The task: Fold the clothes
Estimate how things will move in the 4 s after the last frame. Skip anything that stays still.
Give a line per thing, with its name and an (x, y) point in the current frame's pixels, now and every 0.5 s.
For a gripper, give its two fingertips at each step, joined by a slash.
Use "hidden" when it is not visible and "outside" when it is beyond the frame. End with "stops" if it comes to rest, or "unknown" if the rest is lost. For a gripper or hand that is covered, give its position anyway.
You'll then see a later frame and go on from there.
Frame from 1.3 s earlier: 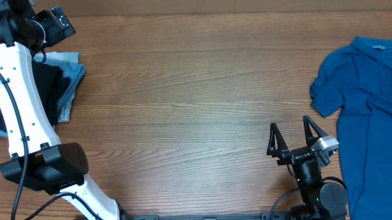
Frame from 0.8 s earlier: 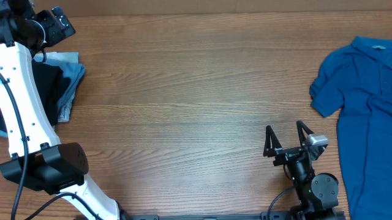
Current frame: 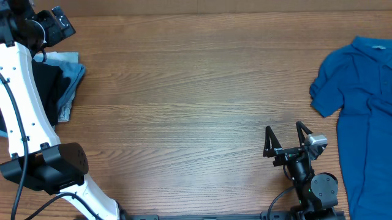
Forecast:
robot's left gripper: (39, 46)/(69, 27) (34, 26)/(78, 10) (57, 92)/(102, 81) (99, 102)/(129, 95) (109, 125)/(137, 119) (113, 135)/(140, 131) (104, 130)/(137, 130) stops

